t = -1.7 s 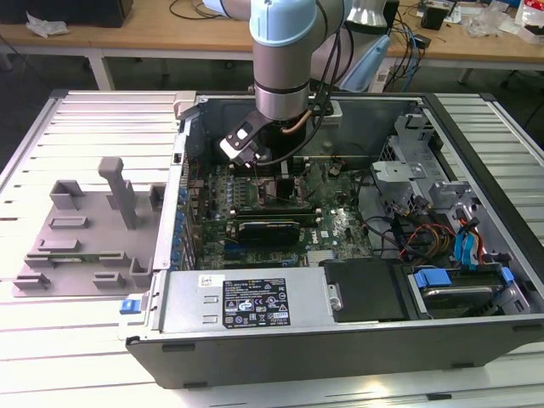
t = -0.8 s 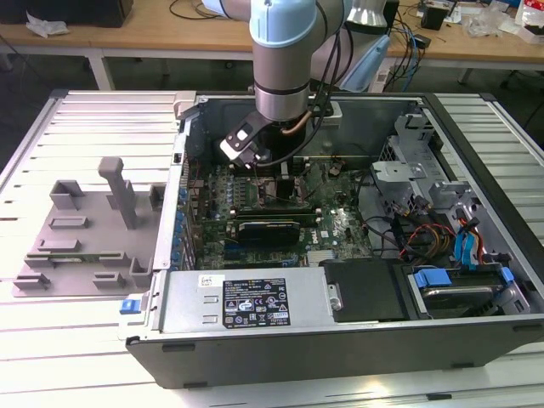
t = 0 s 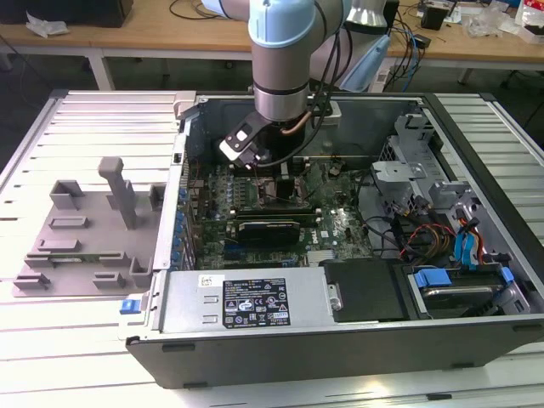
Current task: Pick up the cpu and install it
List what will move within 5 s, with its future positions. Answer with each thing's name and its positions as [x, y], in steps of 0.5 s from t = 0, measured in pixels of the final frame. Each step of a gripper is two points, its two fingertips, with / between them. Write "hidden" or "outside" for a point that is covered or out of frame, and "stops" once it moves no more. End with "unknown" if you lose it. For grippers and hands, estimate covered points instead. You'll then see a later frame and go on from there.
gripper: [282, 201]/[279, 184] [282, 202]/[279, 184] [282, 203]/[279, 183] [282, 199]/[279, 179] [282, 197]/[280, 180] [281, 190]/[281, 188] [281, 188]/[281, 188] [281, 188]/[281, 188] [280, 190]/[280, 189] [280, 190]/[280, 190] [281, 183]/[281, 183]

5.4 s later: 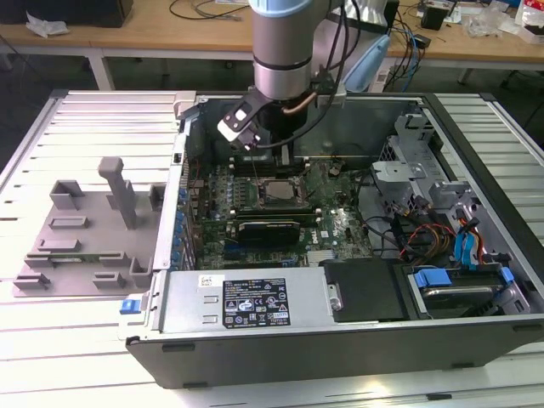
gripper: [282, 177]/[282, 177] [282, 172]/[282, 172] [282, 172]/[282, 172] [283, 171]/[282, 171] [283, 171]/[283, 170] [283, 170]/[283, 170] [283, 170]/[283, 170] [283, 170]/[283, 170] [283, 168]/[283, 168] [283, 163]/[283, 163] [284, 161]/[284, 161]

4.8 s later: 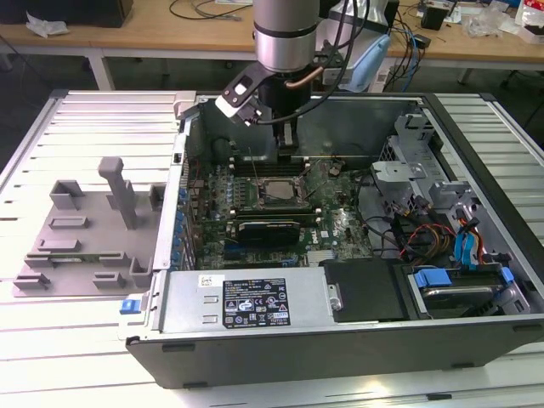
gripper: [283, 162]/[283, 162] [284, 161]/[284, 161] [293, 161]/[293, 161] [297, 161]/[297, 161] [297, 161]/[297, 161] [298, 161]/[298, 161] [298, 161]/[298, 161] [298, 161]/[298, 161] [303, 161]/[303, 160] [318, 160]/[318, 160] [333, 160]/[333, 160]

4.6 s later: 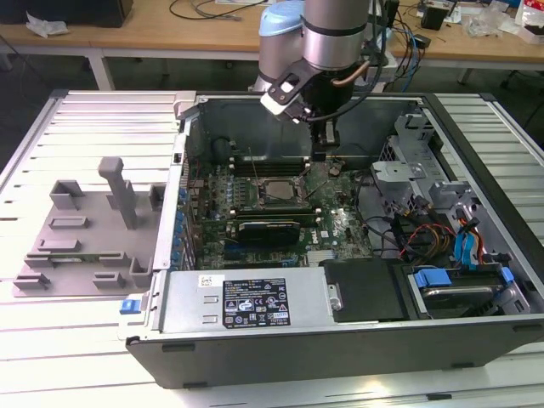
metal CPU socket retention frame: [313, 179] [313, 179] [313, 179] [313, 179] [313, 179] [313, 179] [313, 179] [313, 179] [309, 178] [306, 178] [302, 178]
gripper: [322, 160]/[322, 160] [333, 160]/[333, 160] [333, 162]/[333, 162] [333, 164]/[333, 164] [333, 164]/[333, 164] [333, 164]/[333, 164] [333, 166]/[332, 166] [333, 170]/[333, 169] [332, 173]/[332, 172] [327, 173]/[327, 172] [320, 173]/[320, 172]

